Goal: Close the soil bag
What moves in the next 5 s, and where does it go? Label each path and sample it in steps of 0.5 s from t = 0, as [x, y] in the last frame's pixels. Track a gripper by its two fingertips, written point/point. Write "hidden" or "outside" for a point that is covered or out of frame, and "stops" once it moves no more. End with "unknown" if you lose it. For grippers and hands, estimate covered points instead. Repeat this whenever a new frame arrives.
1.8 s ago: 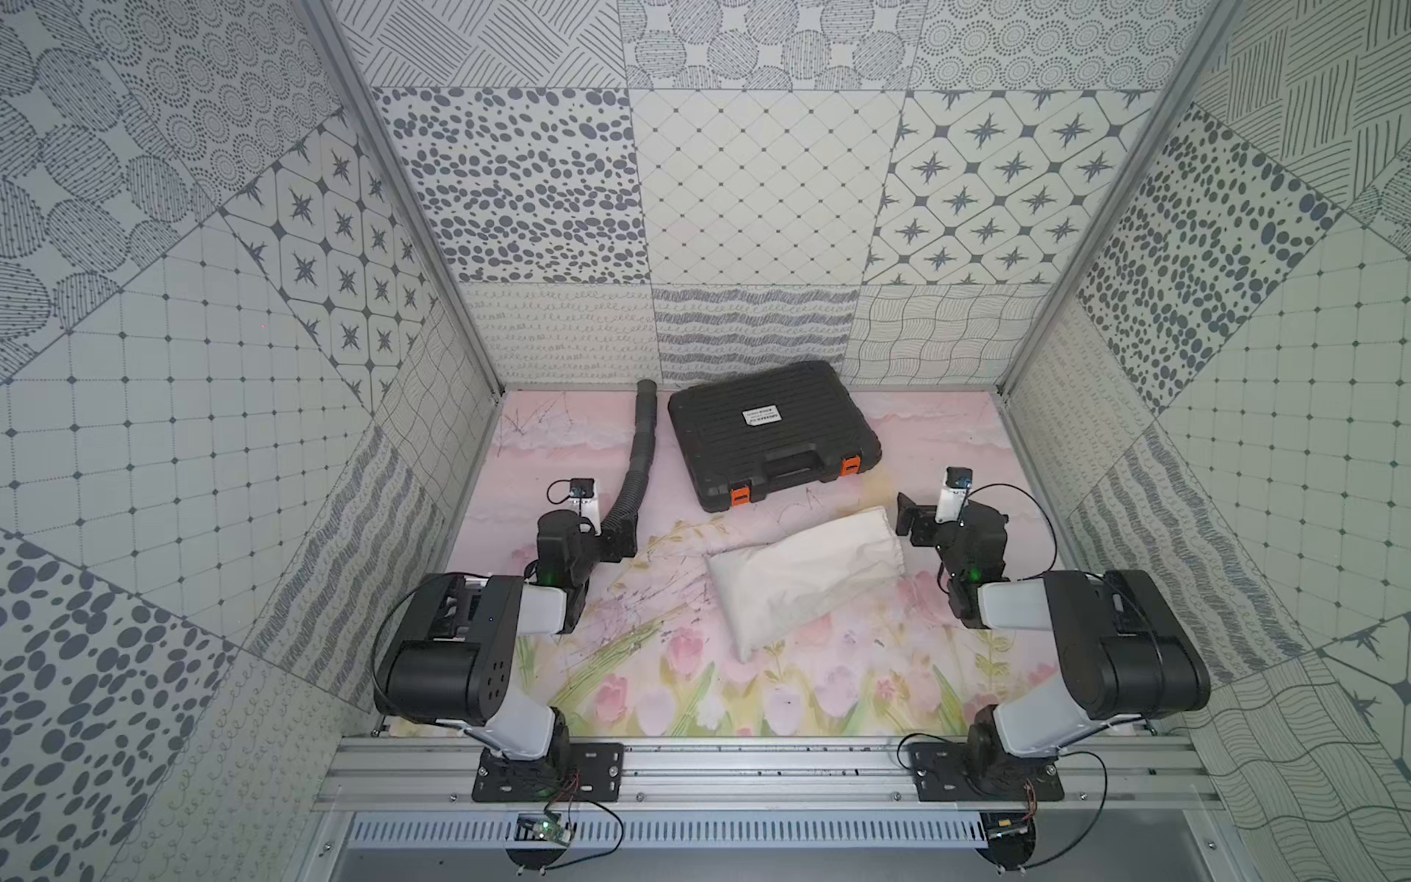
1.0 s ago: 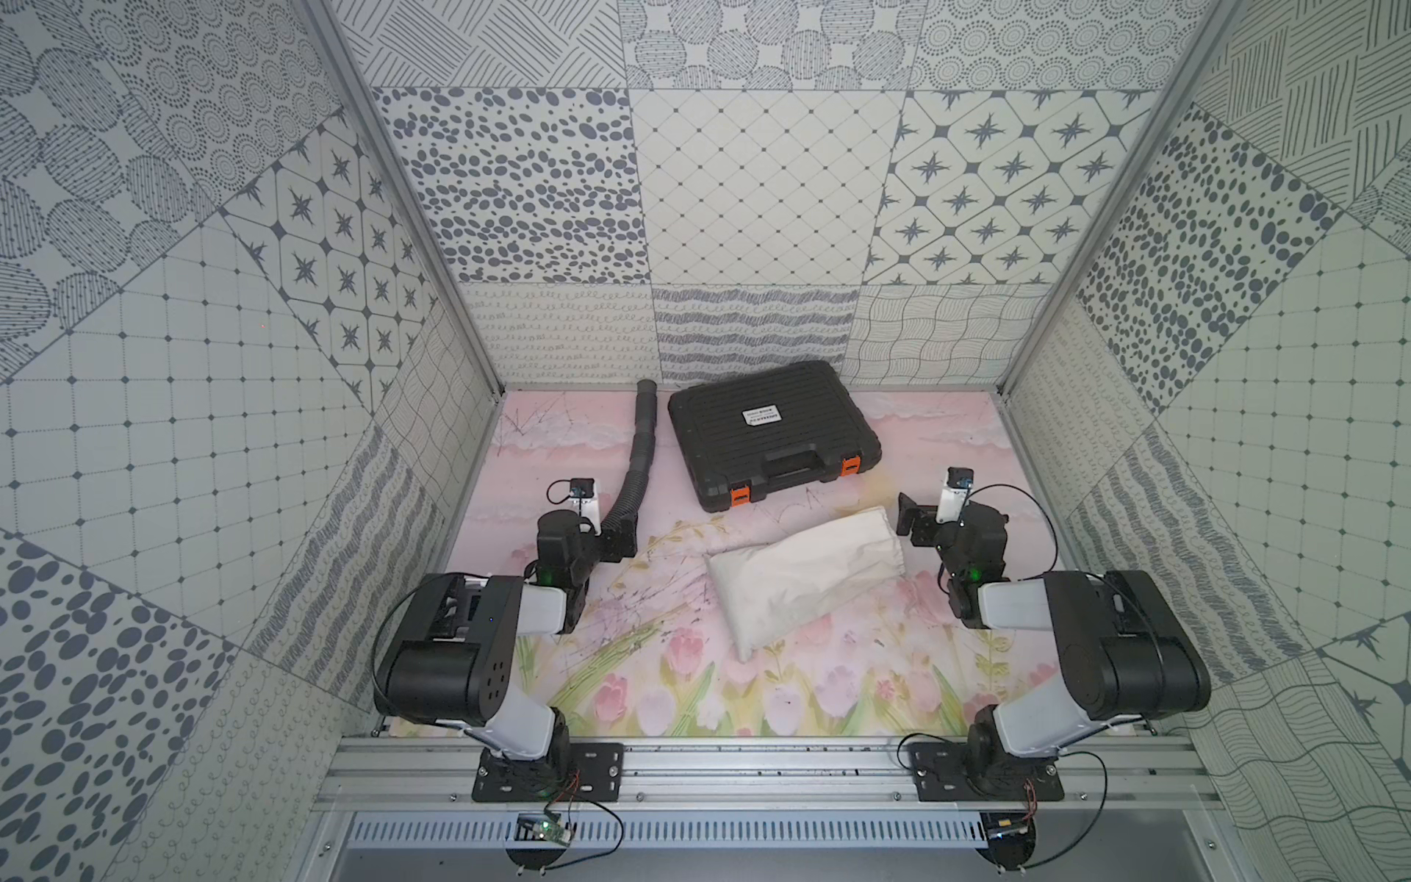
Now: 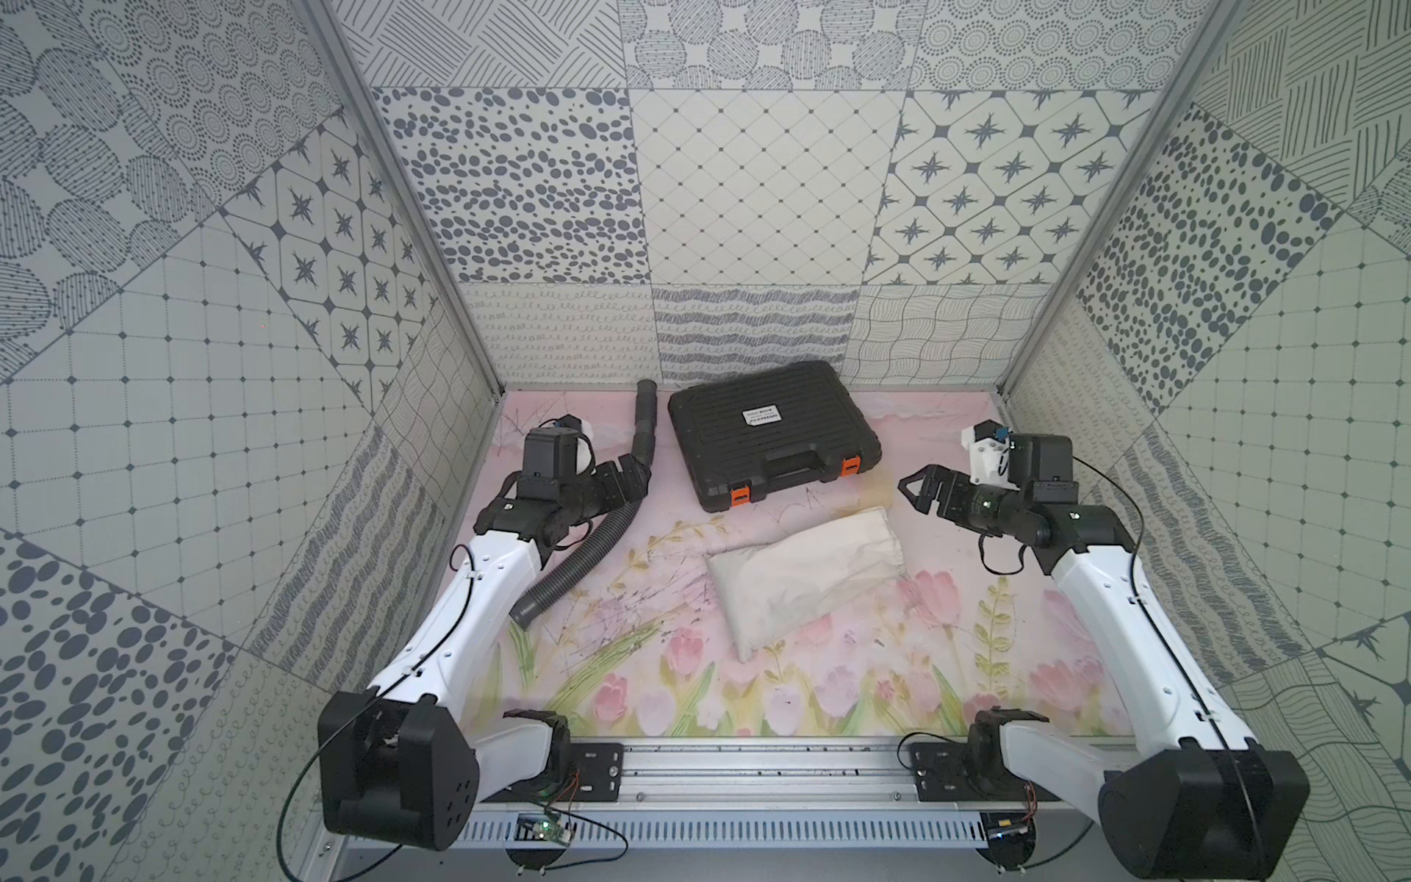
robot's left gripper: [603, 491]/[648, 472] [627, 541]/[669, 519] [636, 560]/[676, 536] [638, 568]/[678, 544] [638, 574]/[677, 548] [637, 575]/[676, 549] [637, 574]/[676, 548] [637, 566]/[675, 540] [637, 560]/[676, 535] [657, 539]/[692, 513] [699, 520]/[734, 499]
robot's right gripper: [900, 485]/[944, 502] [880, 496]/[920, 516] [870, 505]/[909, 524] [865, 511]/[903, 530] [857, 509]/[892, 526] [849, 515]/[866, 523] [842, 491]/[844, 491] [787, 489]/[788, 487] [741, 579]/[741, 577] [741, 568]/[742, 565] [756, 559]/[757, 556]

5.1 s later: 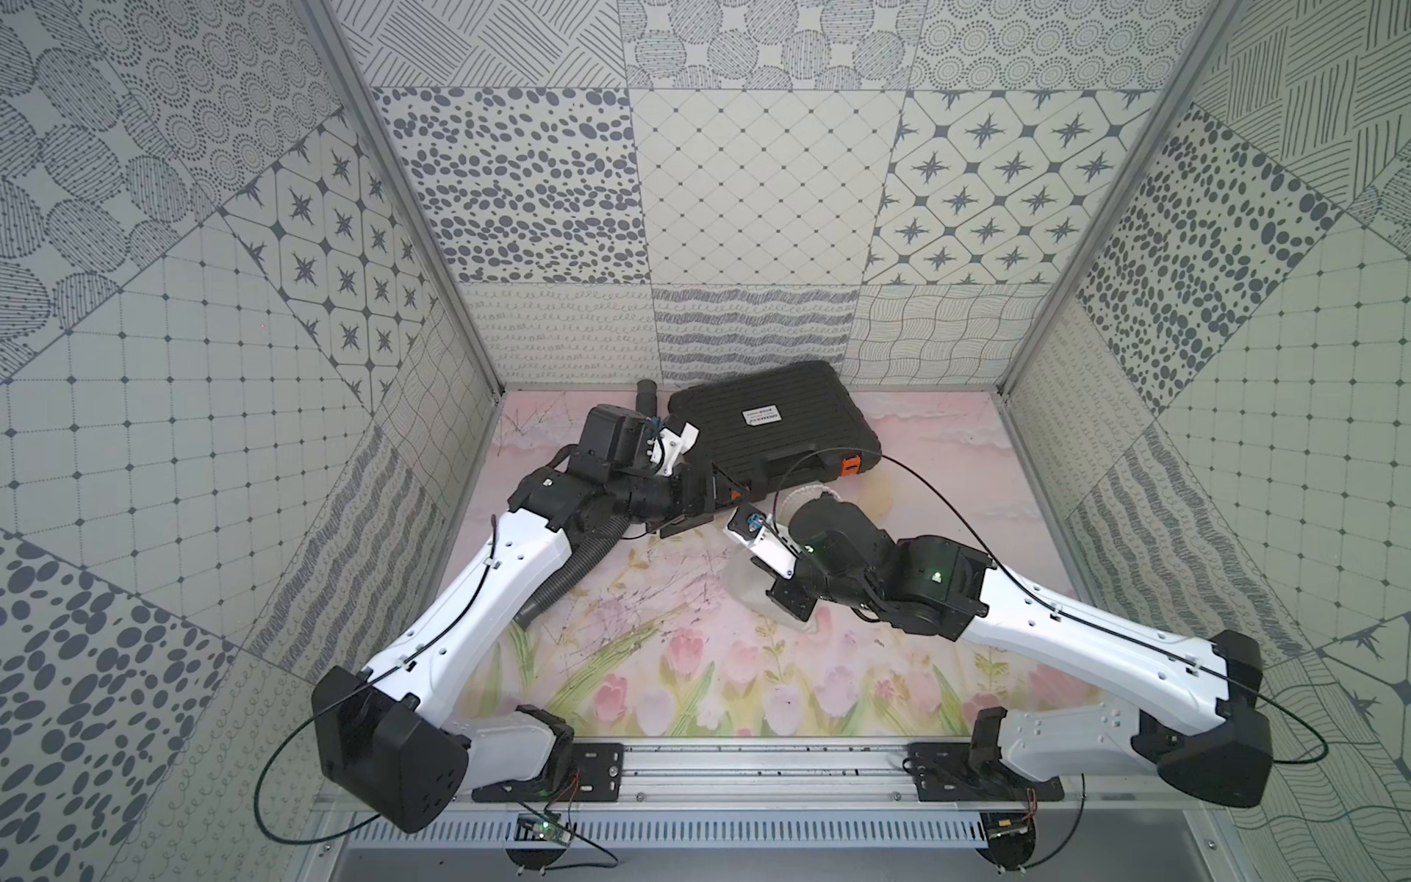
cream cloth drawstring bag: [778, 562] [778, 562] [778, 561] [778, 562] [778, 559] [776, 558] [776, 556] [785, 553] [750, 576] stops
robot's left gripper: [713, 516]/[748, 498] [754, 520]/[791, 509] [788, 530]/[789, 530] [767, 523]/[768, 523] [771, 508]/[772, 507] [772, 503]/[773, 503] [766, 505]/[767, 505] [751, 499]/[753, 499] [741, 540]/[742, 540] stops
robot's right gripper: [755, 560]/[756, 557] [758, 557]/[760, 554] [759, 560]/[762, 556] [793, 559]/[816, 537] [832, 500]/[867, 495] [814, 534]/[850, 530] [808, 530]/[809, 530] [818, 510]/[820, 509] [801, 550]/[829, 541] [804, 547]/[841, 534] [841, 600]/[871, 572]

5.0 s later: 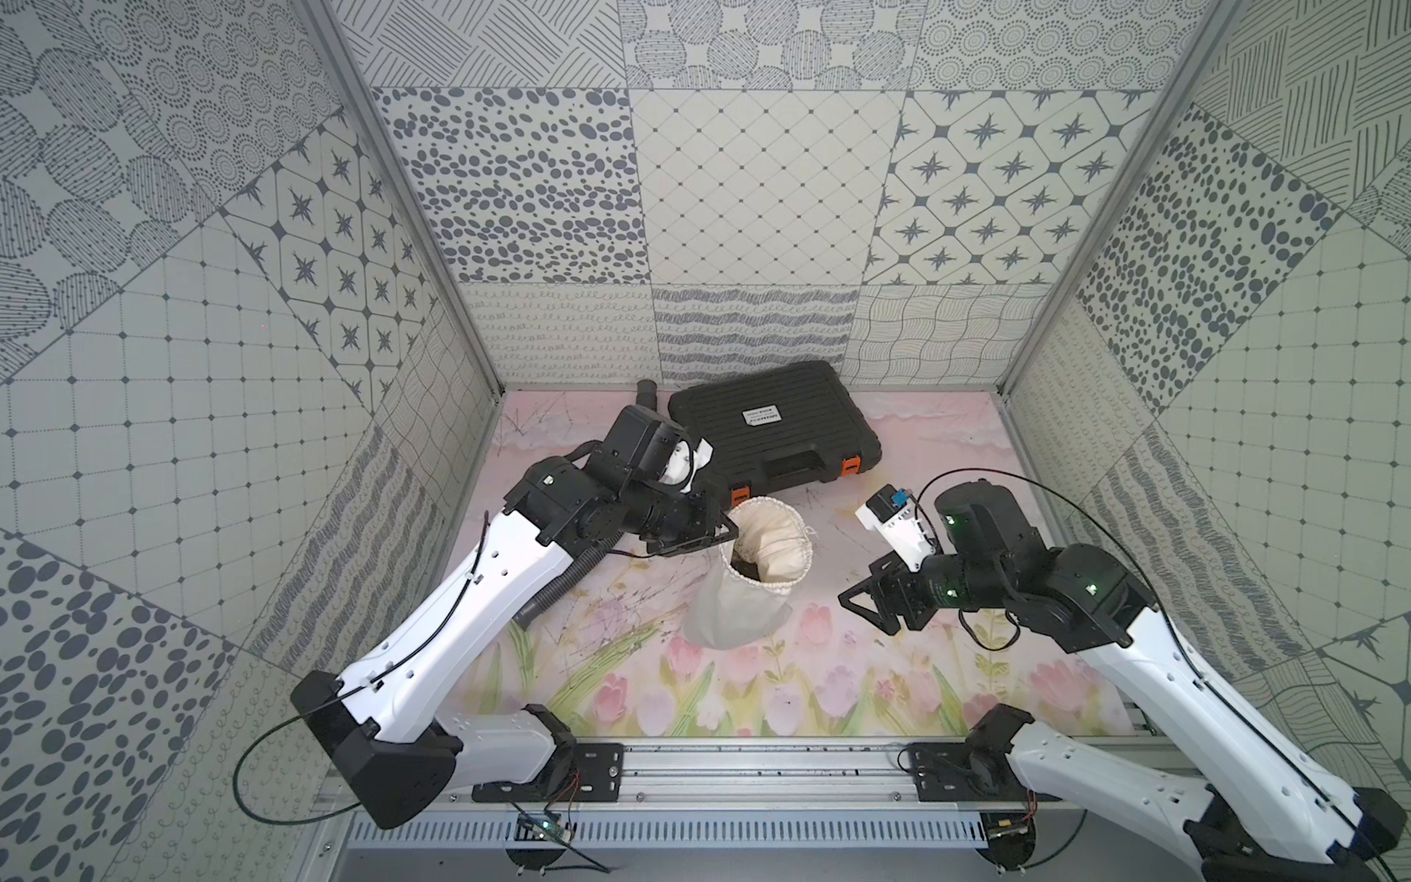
robot's left gripper: [735, 534]/[737, 534] [736, 534]/[737, 534] [735, 534]/[737, 534] [735, 534]/[737, 534] [732, 534]/[734, 533] [725, 539]/[726, 538] [705, 538]/[706, 538] [692, 538]/[702, 535] [675, 530]/[705, 520] [702, 499]/[745, 509] [749, 483]/[793, 517]
robot's right gripper: [841, 600]/[871, 572] [815, 576]/[843, 543] [797, 568]/[823, 540] [798, 550]/[818, 528] [818, 540]/[820, 538] [833, 508]/[836, 505] [846, 491]/[849, 487] [840, 480]/[843, 476] [829, 471]/[831, 468] [822, 465]/[825, 462] [815, 459]/[818, 455]

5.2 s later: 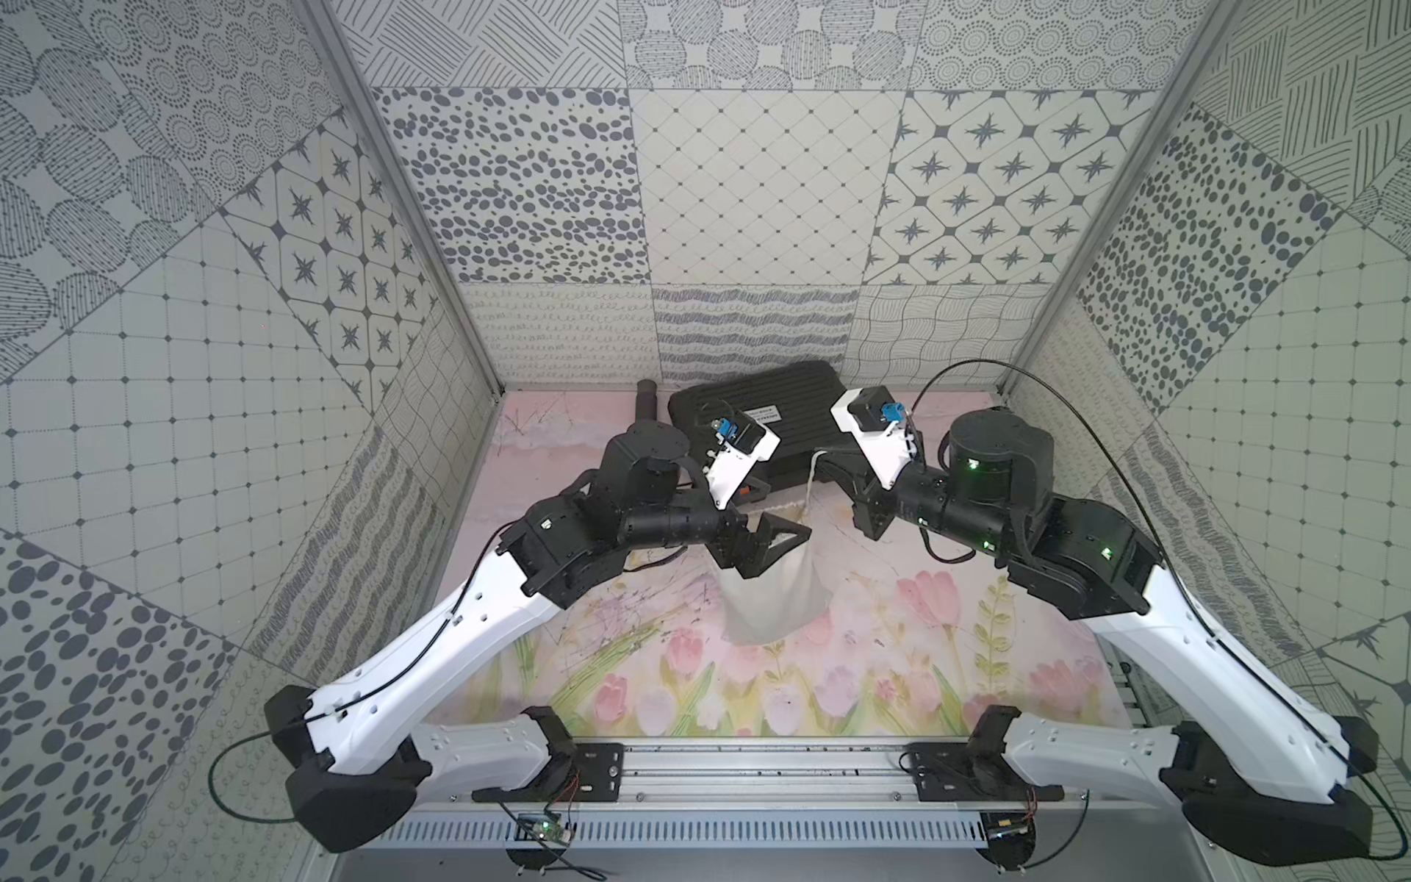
robot's left gripper: [769, 490]/[808, 533] [803, 481]/[825, 511] [813, 482]/[832, 507] [821, 493]/[827, 501] [823, 493]/[831, 503] [823, 494]/[830, 503] [818, 495]/[825, 504] [812, 498]/[819, 508] [811, 498]/[817, 508] stops
robot's right gripper: [813, 458]/[816, 455] [813, 459]/[816, 456] [819, 459]/[822, 456] [823, 458]/[826, 455] [825, 456]/[828, 453] [832, 451]/[835, 448] [837, 448]/[840, 445] [842, 445]/[845, 441] [853, 438]/[856, 435] [865, 433]/[868, 430] [867, 431]/[871, 428]

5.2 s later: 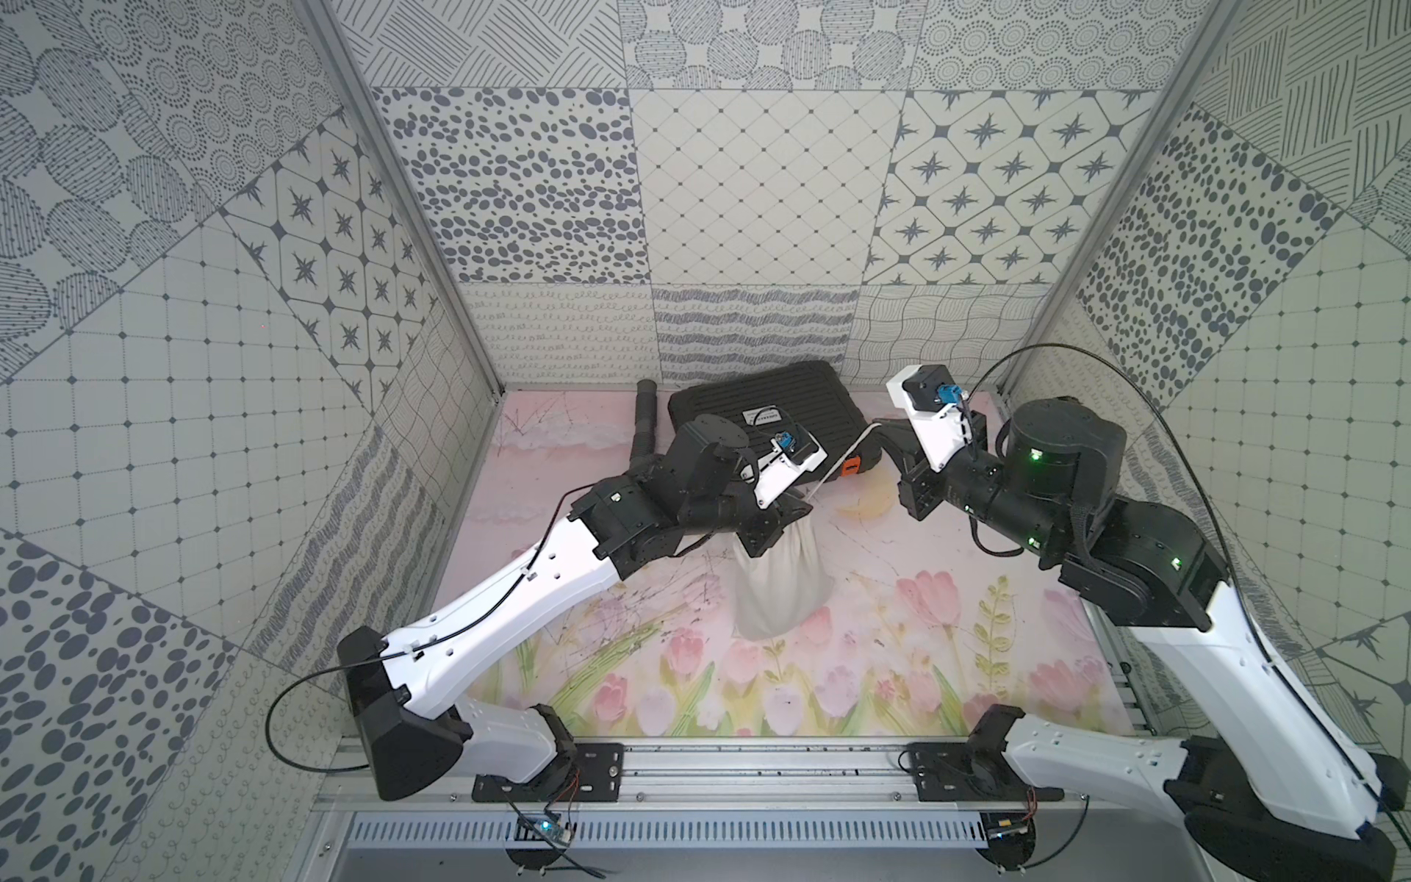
cream cloth drawstring bag: [778, 571] [778, 571] [780, 567] [781, 563] [784, 559] [783, 558] [790, 551] [833, 549] [857, 567] [840, 576] [841, 573]
robot's left gripper: [800, 500]/[807, 511] [797, 500]/[804, 511] [800, 494]/[807, 505] [805, 491]/[811, 501] [808, 497]/[813, 506] [803, 494]/[809, 504] [789, 505]/[797, 518] [763, 512]/[778, 534] [773, 484]/[809, 535] [844, 450]/[877, 505] [881, 479]/[895, 501]
robot's right gripper: [873, 426]/[876, 423] [873, 421]/[876, 418] [875, 418]/[879, 415] [883, 413]/[886, 409] [884, 413]/[888, 410] [882, 412]/[885, 408] [891, 398]/[895, 394] [903, 367]/[907, 364] [907, 400]/[910, 397] [905, 401]/[909, 398] [890, 388]/[894, 385]

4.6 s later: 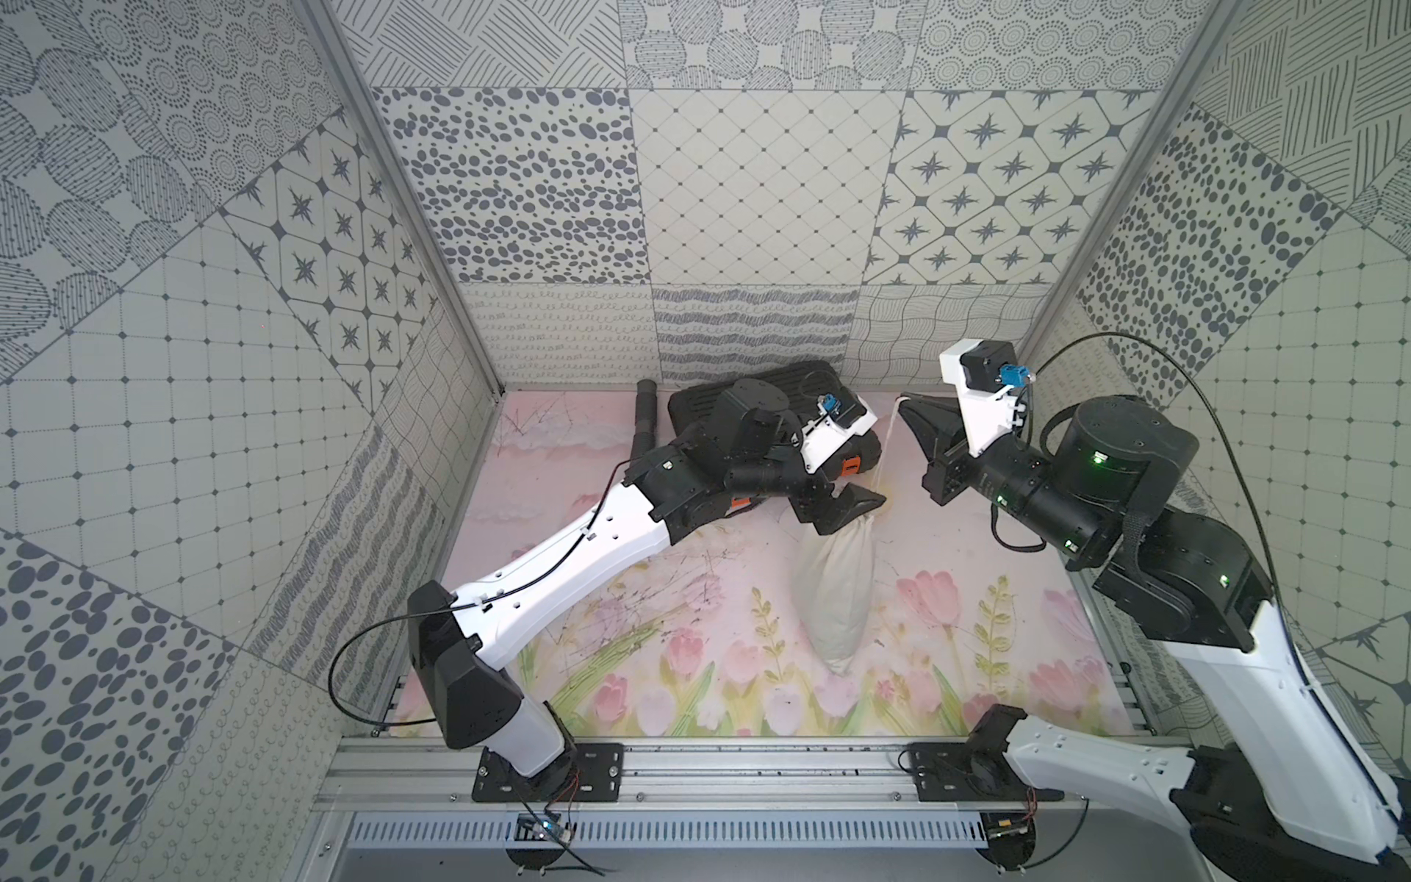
cream cloth drawstring bag: [836, 578] [843, 572] [841, 569] [830, 556] [819, 565] [824, 561] [831, 555] [833, 551] [829, 542] stops
robot's left gripper: [852, 449]/[884, 502] [884, 486]/[894, 503] [883, 489]/[889, 497] [864, 477]/[878, 493] [844, 464]/[869, 496] [867, 463]/[873, 472] [864, 487]/[867, 492] [852, 470]/[855, 473] stops
robot's right gripper: [898, 401]/[902, 398] [893, 384]/[897, 382] [896, 387]/[900, 385] [895, 382]/[899, 380] [890, 375]/[894, 373] [884, 387]/[888, 385] [882, 386]/[886, 384] [894, 387]/[898, 384] [910, 373]/[913, 371] [912, 361]/[917, 359] [923, 359]/[927, 357]

